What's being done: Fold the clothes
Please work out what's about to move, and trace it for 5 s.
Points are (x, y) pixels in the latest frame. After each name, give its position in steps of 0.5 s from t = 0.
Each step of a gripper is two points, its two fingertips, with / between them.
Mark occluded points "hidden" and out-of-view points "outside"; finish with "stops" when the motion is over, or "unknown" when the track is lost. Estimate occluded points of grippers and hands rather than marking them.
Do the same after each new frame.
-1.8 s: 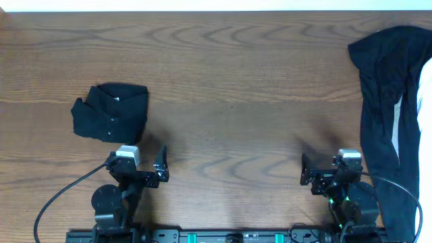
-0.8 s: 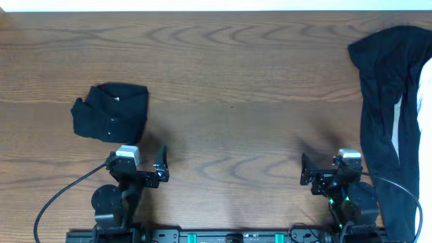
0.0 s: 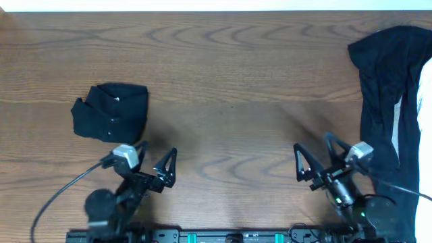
black leggings with red-trimmed waistband: (391, 115) (391, 115) (391, 115) (391, 115) (389, 114) (383, 112) (357, 113) (313, 121) (292, 125) (288, 122) (276, 115)
robot's left gripper: (146, 141)/(174, 147) (137, 114)/(168, 108) (144, 108)/(173, 99) (138, 113)/(169, 103) (138, 113)/(169, 104) (138, 113)/(169, 104) (138, 113)/(169, 104) (137, 112)/(169, 105) (130, 112)/(163, 106) stops
robot's right gripper: (296, 144)/(323, 132) (291, 103)/(321, 102) (315, 53)/(349, 58) (358, 44)/(383, 55) (350, 53)/(371, 63) (357, 65)/(357, 65) (298, 22)/(298, 22) (210, 71)/(210, 71) (218, 76)/(233, 69) (266, 58)/(267, 58) (233, 64)/(233, 64)

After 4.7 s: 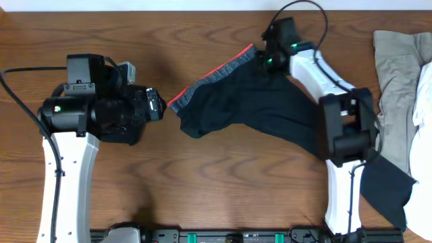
black leggings with red-trimmed waistband: (288, 122) (268, 111) (248, 108) (248, 108) (248, 108) (248, 106) (247, 105) (247, 105) (247, 105) (247, 105) (247, 99)
robot's right gripper: (254, 69)/(254, 69) (204, 63)/(204, 63) (185, 77)/(186, 77) (265, 57)/(268, 57) (265, 96)/(267, 96) (269, 79)/(272, 79) (284, 63)/(295, 64) (298, 69)/(316, 71) (325, 100)/(353, 112) (338, 143)/(345, 148) (347, 120)/(351, 123)

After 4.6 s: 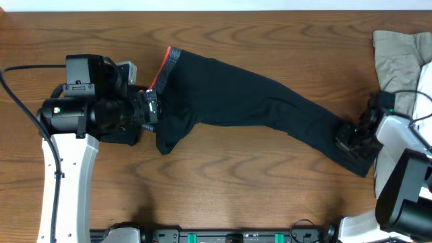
black leggings with red-trimmed waistband: (247, 105) (247, 97) (247, 92) (247, 92) (246, 92) (245, 91) (242, 91) (239, 90) (236, 89) (233, 86) (233, 86)
robot's left gripper: (131, 110)/(163, 106) (131, 110)/(163, 106) (131, 110)/(163, 106) (145, 119)/(168, 117) (152, 142)/(170, 141) (160, 130)/(161, 130) (151, 102)/(151, 102) (144, 112)/(158, 111) (143, 113)/(158, 111) (144, 113)/(160, 112) (154, 132)/(171, 132)
robot's right gripper: (336, 146)/(341, 150) (351, 111)/(355, 114) (345, 85)/(362, 95) (335, 75)/(352, 86) (329, 73)/(347, 83) (302, 89)/(324, 95) (293, 116)/(313, 122) (289, 103)/(303, 108) (291, 72)/(292, 73) (290, 66)/(304, 74) (302, 100)/(319, 109)

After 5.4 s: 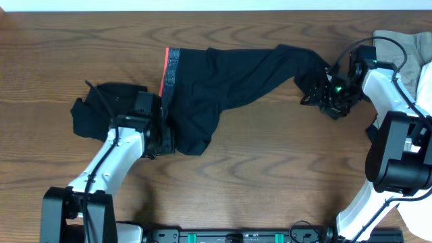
black leggings with red-trimmed waistband: (233, 86) (233, 86) (229, 90) (228, 86) (224, 87) (211, 88) (210, 89) (209, 87) (209, 86) (209, 95) (205, 103)
robot's left gripper: (150, 149)/(170, 147) (154, 143)/(166, 142) (154, 137)/(155, 137) (137, 92)/(139, 92) (135, 85)/(136, 85) (122, 55)/(124, 55) (122, 53)/(123, 53) (122, 53)/(123, 53) (122, 56)/(123, 56) (120, 57)/(121, 56) (111, 57)/(112, 57)
robot's right gripper: (302, 103)/(320, 111) (302, 104)/(320, 112) (302, 105)/(320, 113) (305, 109)/(324, 117) (287, 103)/(307, 107) (266, 93)/(280, 94) (234, 109)/(240, 107) (221, 105)/(225, 103) (237, 91)/(253, 86) (255, 121)/(255, 121) (269, 107)/(274, 104)

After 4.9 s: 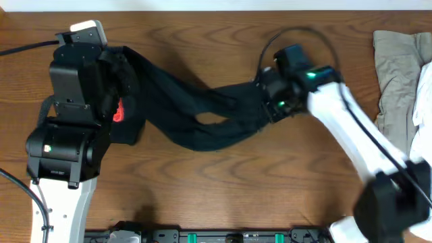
robot's left gripper: (113, 57)/(114, 57) (105, 57)/(107, 57) (106, 60)/(107, 59) (106, 60)/(107, 60) (106, 63)/(107, 63) (106, 63)/(107, 63) (106, 63)/(107, 63) (105, 60)/(107, 60) (110, 58)/(111, 58) stops
robot's right gripper: (263, 114)/(267, 112) (271, 113)/(294, 109) (276, 117)/(283, 117) (284, 112)/(294, 112) (308, 105)/(329, 109) (323, 101)/(336, 107) (328, 98)/(328, 98) (349, 34)/(349, 34) (305, 61)/(307, 61) (217, 113)/(219, 112) (219, 118)/(222, 116)

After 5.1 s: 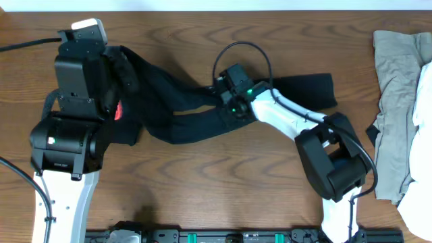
black leggings with red-trimmed waistband: (205, 101) (212, 101) (214, 103) (208, 105) (209, 107) (212, 105) (212, 105) (212, 105) (212, 105) (229, 91) (245, 100)
robot's left gripper: (110, 57)/(111, 56) (109, 58)/(110, 57) (109, 58)/(110, 58) (109, 60)/(111, 60) (109, 60)/(111, 60) (109, 61)/(111, 60) (109, 64)/(112, 63) (109, 64)/(112, 63) (109, 64)/(112, 63) (111, 68)/(117, 67) (133, 84)/(135, 83)
robot's right gripper: (225, 114)/(229, 112) (266, 127)/(266, 127) (310, 123)/(313, 123) (285, 117)/(298, 117) (267, 138)/(269, 138) (342, 97)/(346, 98) (341, 94)/(356, 99) (296, 118)/(315, 123) (300, 115)/(300, 115) (372, 80)/(373, 81) (411, 96)/(413, 97)

